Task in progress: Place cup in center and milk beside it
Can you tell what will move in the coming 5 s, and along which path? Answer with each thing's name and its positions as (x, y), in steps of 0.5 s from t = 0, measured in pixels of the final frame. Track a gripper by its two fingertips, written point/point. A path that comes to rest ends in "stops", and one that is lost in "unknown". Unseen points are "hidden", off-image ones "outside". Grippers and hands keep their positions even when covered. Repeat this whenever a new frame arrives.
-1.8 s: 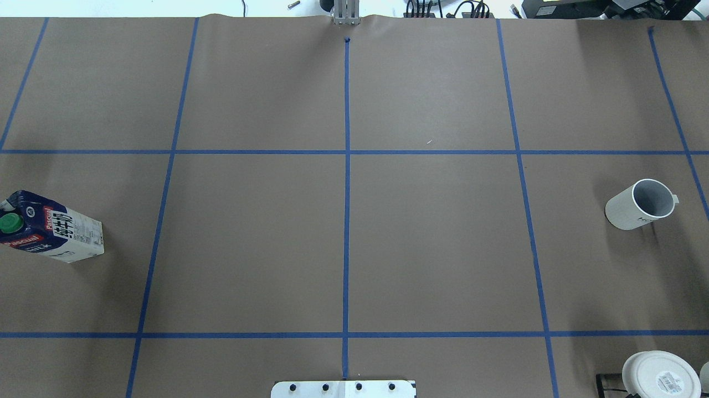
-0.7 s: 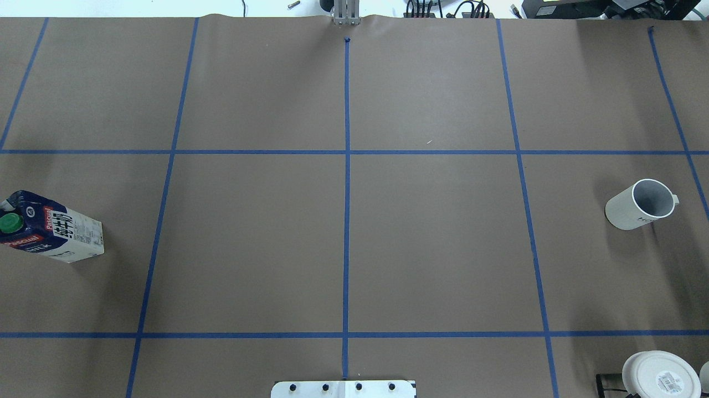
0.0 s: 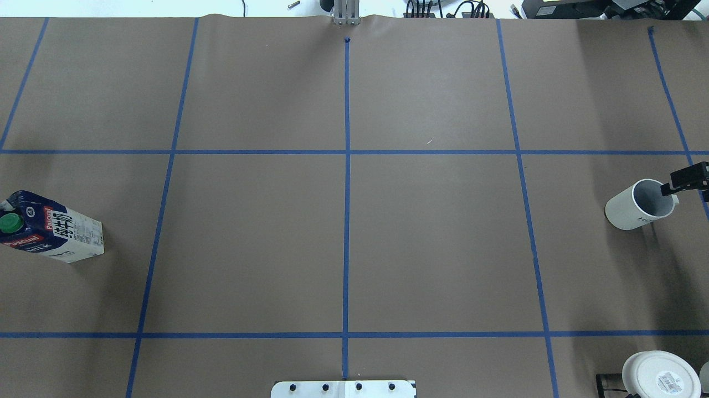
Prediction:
white mug: (641, 205) (641, 205) (641, 205) (633, 204) (536, 193) (432, 189) (362, 202) (350, 200) (351, 194) (352, 189) (353, 185)
robot's right gripper: (665, 191)/(704, 196) (660, 196)/(698, 208) (650, 200)/(685, 214) (659, 208)/(662, 209) (603, 184)/(604, 184) (448, 185)/(450, 185) (382, 200)/(384, 200) (370, 193)/(371, 193) (367, 181)/(369, 181) (364, 181)/(372, 181) (352, 168)/(394, 172)

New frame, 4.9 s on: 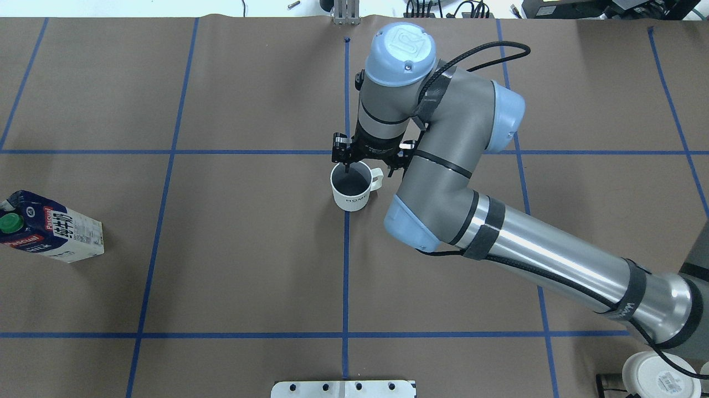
blue and white milk carton: (52, 228) (52, 228) (52, 228) (52, 228) (52, 228) (52, 228) (52, 229) (100, 197) (188, 187) (255, 195) (294, 206)
robot's left gripper: outside outside outside/(28, 198) outside/(43, 203) (3, 218)/(53, 204) (7, 222)/(56, 209) (19, 220)/(50, 212) (66, 185)/(92, 177) (169, 168)/(195, 163) (251, 172)/(276, 169) (282, 192)/(306, 190)
robot's right gripper: (352, 171)/(387, 174) (408, 171)/(453, 176) (445, 179)/(490, 181) (455, 187)/(500, 189) (457, 186)/(502, 189) (456, 187)/(501, 190) (456, 187)/(501, 190) (486, 177)/(532, 181) (574, 179)/(623, 179) (640, 189)/(690, 182) (655, 194)/(705, 186)

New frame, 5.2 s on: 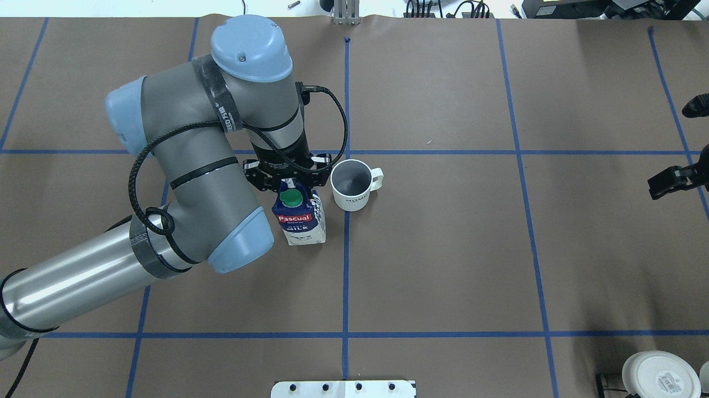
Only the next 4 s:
robot's left gripper: (286, 196)/(310, 194) (290, 197)/(315, 195) (259, 186)/(309, 181) (161, 168)/(213, 161) (41, 166)/(95, 171) outside outside outside outside
robot's right gripper: (655, 194)/(706, 186) (655, 194)/(706, 186) (656, 193)/(707, 185) (662, 189)/outside (679, 183)/outside outside outside outside outside

